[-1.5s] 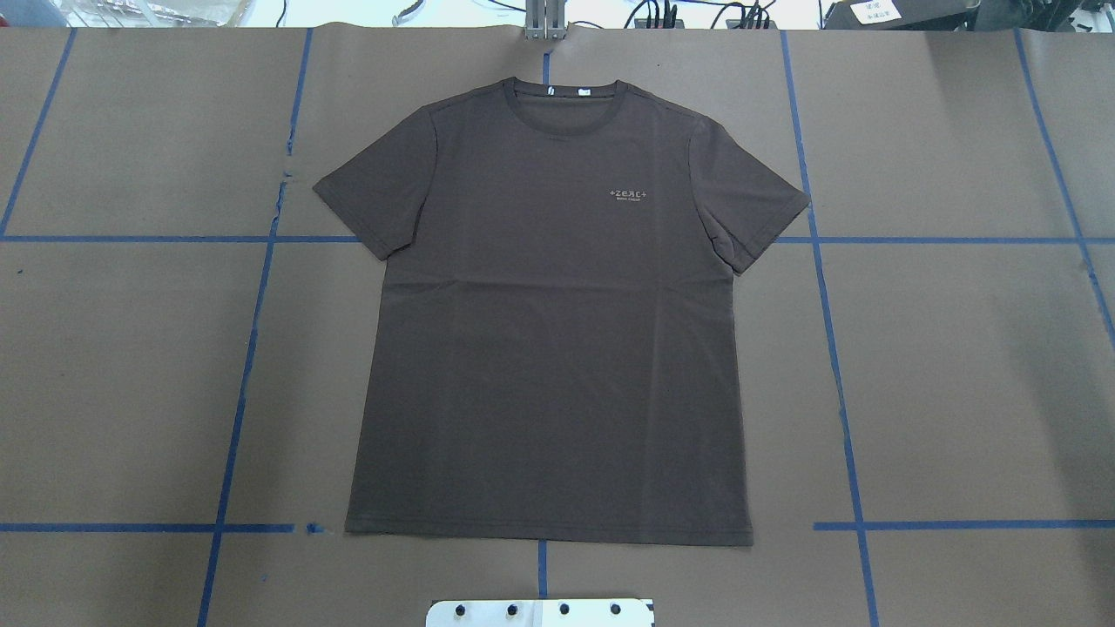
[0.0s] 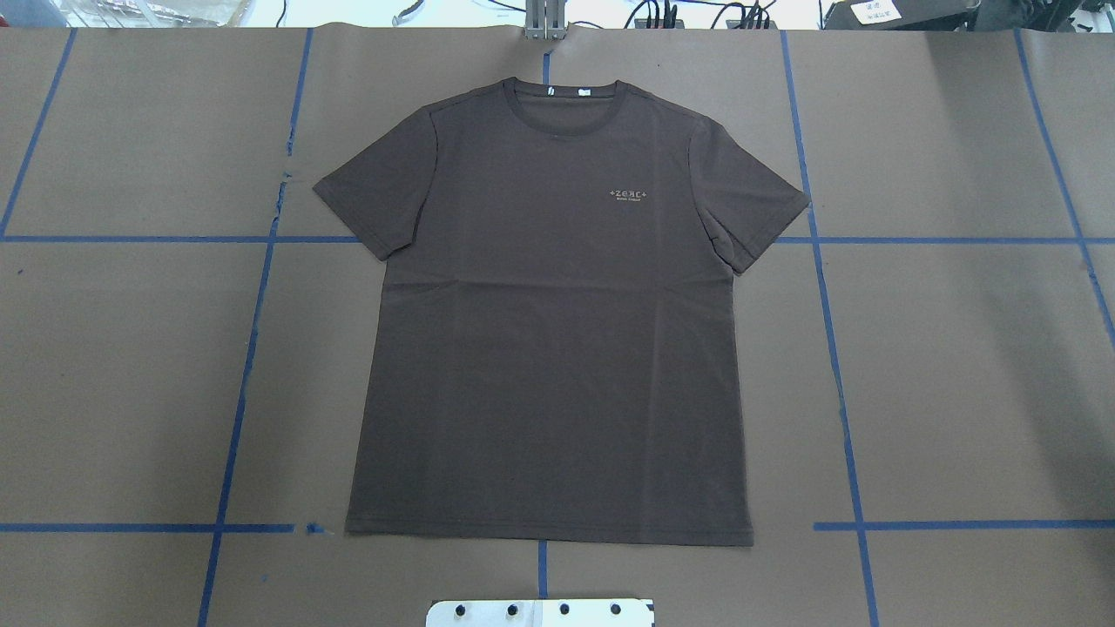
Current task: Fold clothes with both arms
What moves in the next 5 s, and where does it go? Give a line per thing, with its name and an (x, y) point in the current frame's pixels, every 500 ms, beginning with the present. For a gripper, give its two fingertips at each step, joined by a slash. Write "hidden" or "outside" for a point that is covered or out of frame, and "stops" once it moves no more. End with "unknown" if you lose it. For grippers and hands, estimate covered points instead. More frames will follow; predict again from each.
robot's right gripper: outside (1106, 109)/outside (905, 98)/(963, 101) (787, 153)/(834, 155) (782, 184)/(819, 184) (783, 190)/(818, 189) (783, 190)/(816, 189) (788, 191)/(801, 191) (793, 191)/(799, 191) (792, 191)/(808, 190) (790, 193)/(811, 193)

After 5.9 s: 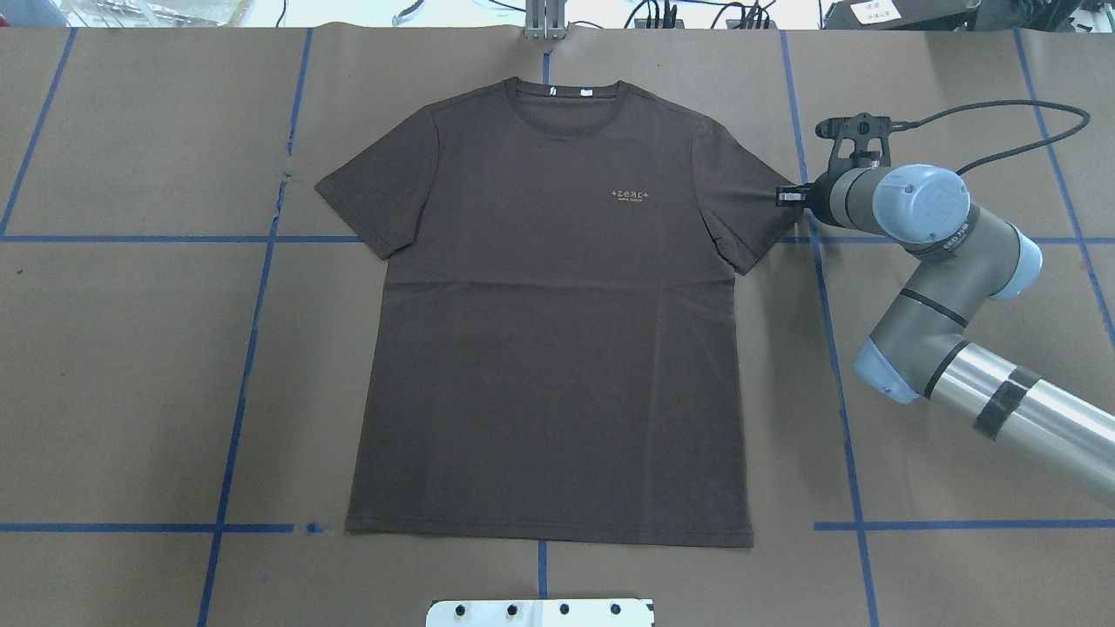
robot's left gripper: outside outside outside outside outside (26, 94)/(82, 122) (177, 110)/(234, 109) (263, 131)/(290, 126) (288, 154)/(314, 150) (305, 177)/(331, 174) (313, 183)/(337, 180)
robot's right gripper: (794, 195)/(796, 195) (772, 177)/(773, 177) (704, 162)/(706, 162) (663, 167)/(665, 167) (642, 156)/(686, 153) (724, 118)/(793, 109) (818, 101)/(884, 91) (842, 112)/(908, 102) stops

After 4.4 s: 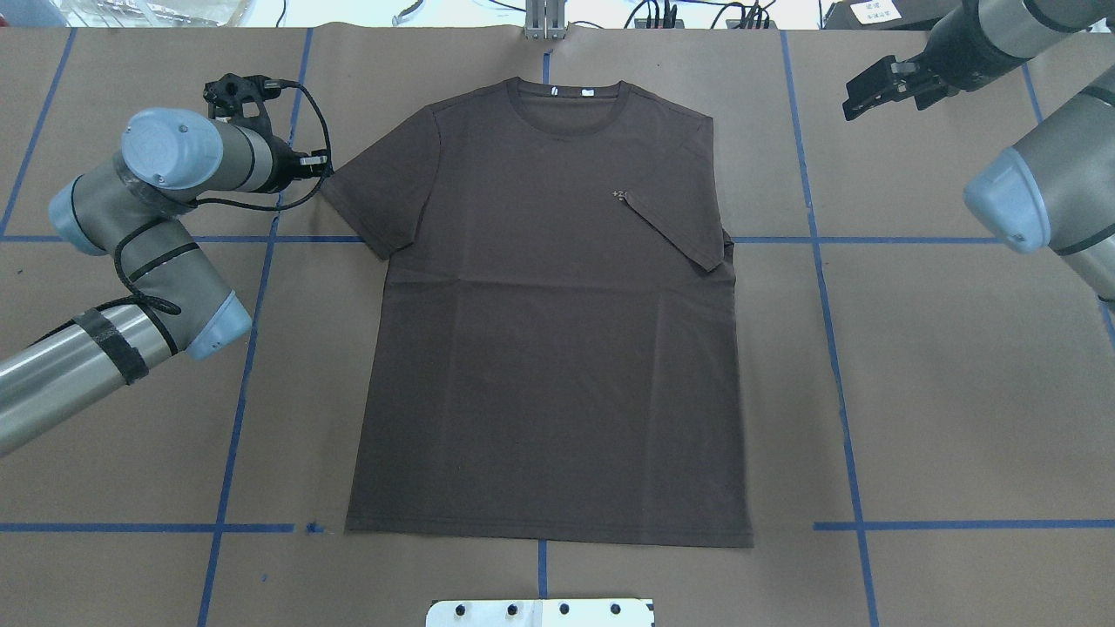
robot's left gripper: (301, 173)/(328, 170) (312, 182)/(337, 180) (312, 184)/(336, 182) (323, 183)/(333, 182) (332, 183)/(333, 183) (316, 170)/(328, 171) (305, 171)/(337, 172) (308, 175)/(340, 176) (311, 179)/(341, 180) (316, 183)/(343, 184) (334, 182)/(335, 182)

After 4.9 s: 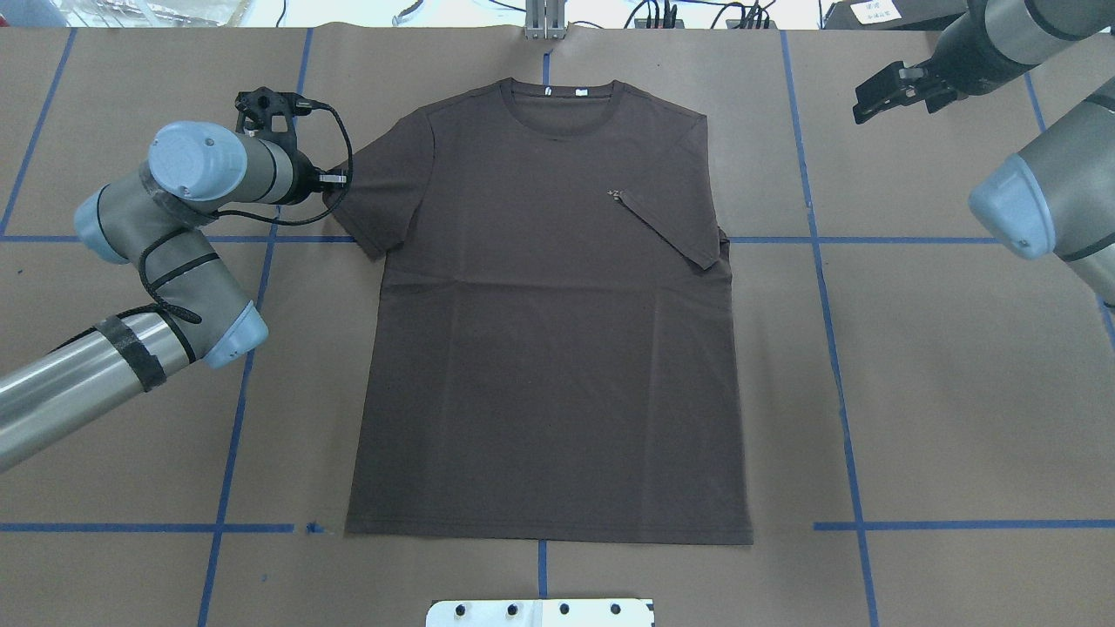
robot's left gripper: (330, 183)/(336, 183) (362, 166)/(363, 166) (438, 161)/(440, 161) (436, 177)/(469, 173) (403, 182)/(466, 178) (387, 247)/(452, 245) (378, 384)/(443, 380) (359, 482)/(414, 476) (359, 512)/(399, 508) (353, 515)/(393, 510) (348, 516)/(389, 511)
robot's right gripper: (858, 117)/(925, 107) (858, 117)/(924, 106) (858, 116)/(924, 106) (854, 116)/(921, 106) (800, 143)/(869, 141) (711, 264)/(782, 272) (699, 415)/(768, 428) (722, 457)/(787, 469) stops

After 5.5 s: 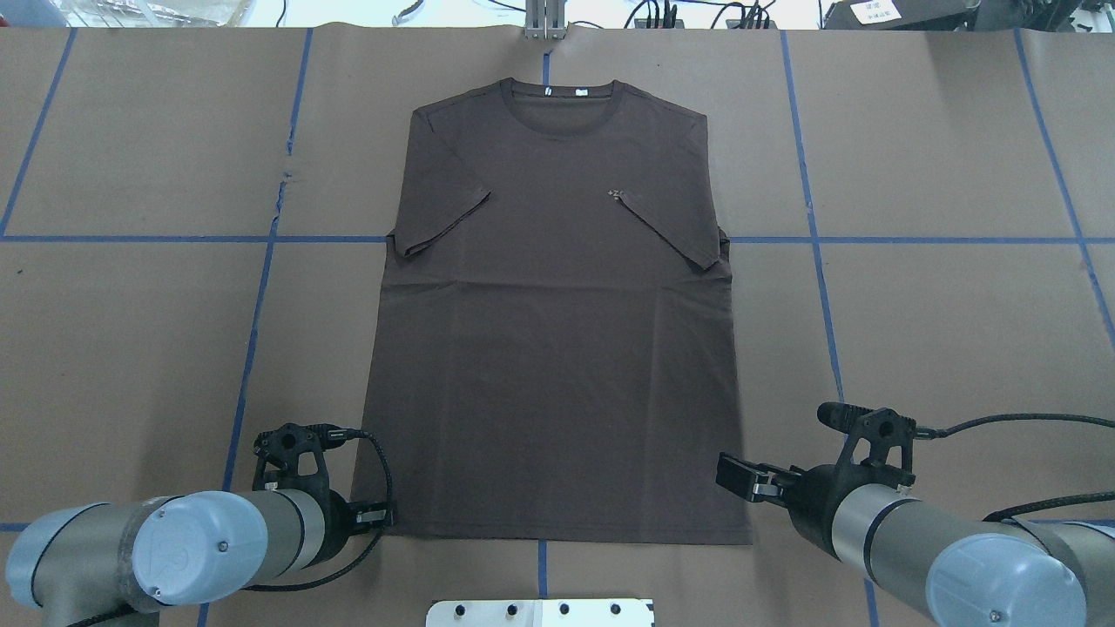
robot's left gripper: (347, 516)/(388, 511) (346, 517)/(387, 512) (347, 517)/(385, 512) (368, 514)/(370, 514) (373, 517)/(375, 517) (377, 521)/(379, 521) stops
robot's right gripper: (723, 461)/(788, 473) (723, 462)/(787, 474) (723, 463)/(787, 474) (721, 465)/(786, 477) (711, 481)/(762, 500) (720, 498)/(766, 518) (725, 504)/(769, 523) (727, 508)/(771, 525) (730, 517)/(775, 535) (733, 525)/(777, 543) (736, 526)/(780, 544)

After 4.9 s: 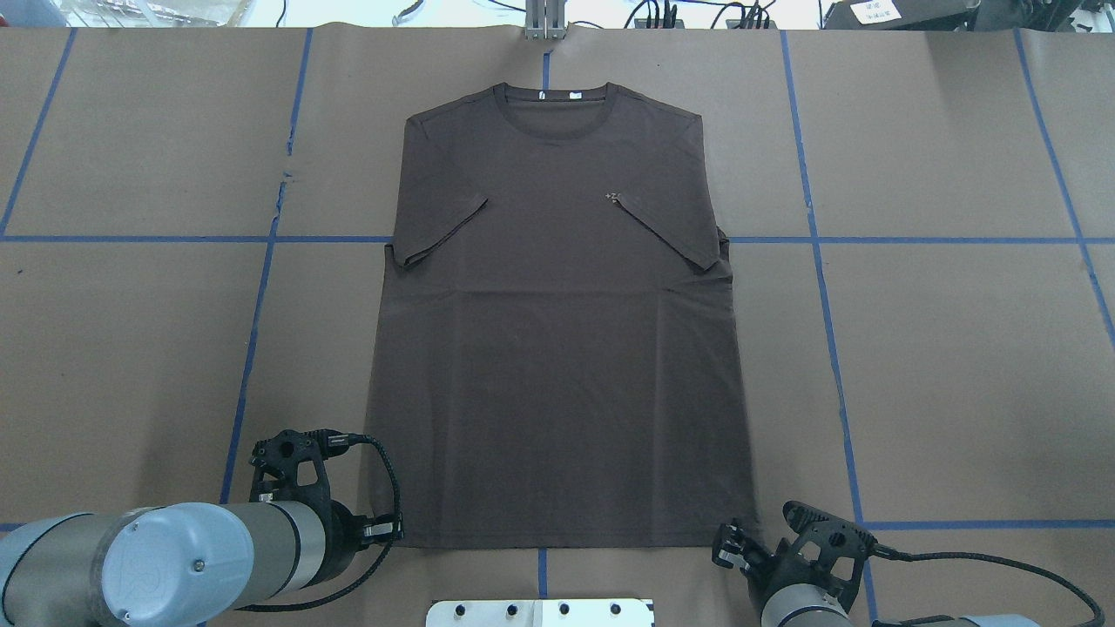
dark brown T-shirt: (554, 326) (554, 327) (554, 330) (556, 367) (547, 399) (540, 377) (534, 335) (530, 299) stops
robot's left gripper: (382, 527)/(383, 527) (384, 528)/(385, 527) (384, 529)/(385, 528) (367, 558)/(369, 558) (309, 585)/(311, 585) (307, 370)/(308, 370) (316, 225)/(317, 225) (347, 192)/(348, 192) (356, 199)/(357, 199) (354, 202)/(372, 202) (330, 255)/(390, 259)
robot's right gripper: (735, 526)/(780, 544) (738, 524)/(769, 537) (748, 525)/(750, 526) (763, 537)/(766, 538) (780, 534)/(783, 535) (776, 387)/(778, 388) (720, 258)/(722, 259) (702, 218)/(703, 219) (683, 214)/(685, 214) (681, 208)/(696, 213) (675, 190)/(736, 199)

